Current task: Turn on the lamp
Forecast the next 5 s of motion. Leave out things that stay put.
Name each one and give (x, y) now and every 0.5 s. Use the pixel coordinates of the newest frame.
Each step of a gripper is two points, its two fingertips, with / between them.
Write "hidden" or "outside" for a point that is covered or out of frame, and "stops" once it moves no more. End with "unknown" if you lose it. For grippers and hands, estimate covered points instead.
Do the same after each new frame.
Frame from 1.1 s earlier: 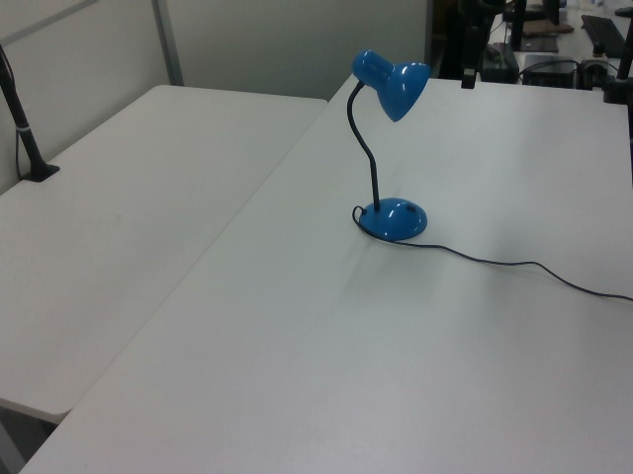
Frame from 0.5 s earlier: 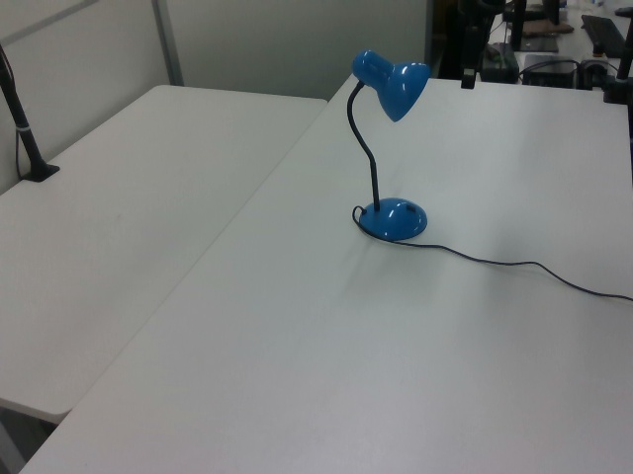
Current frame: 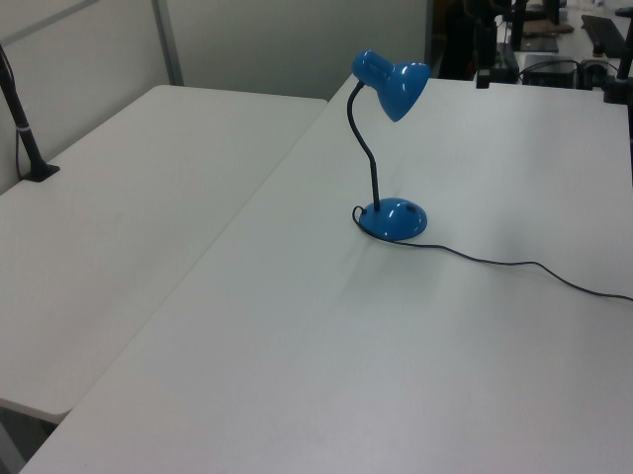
gripper: (480, 70)/(479, 87) (477, 91)/(484, 108) (447, 145)/(447, 145) (426, 178)/(426, 178) (413, 196)/(413, 196) (409, 204)/(409, 204) (405, 205)/(405, 205) stops

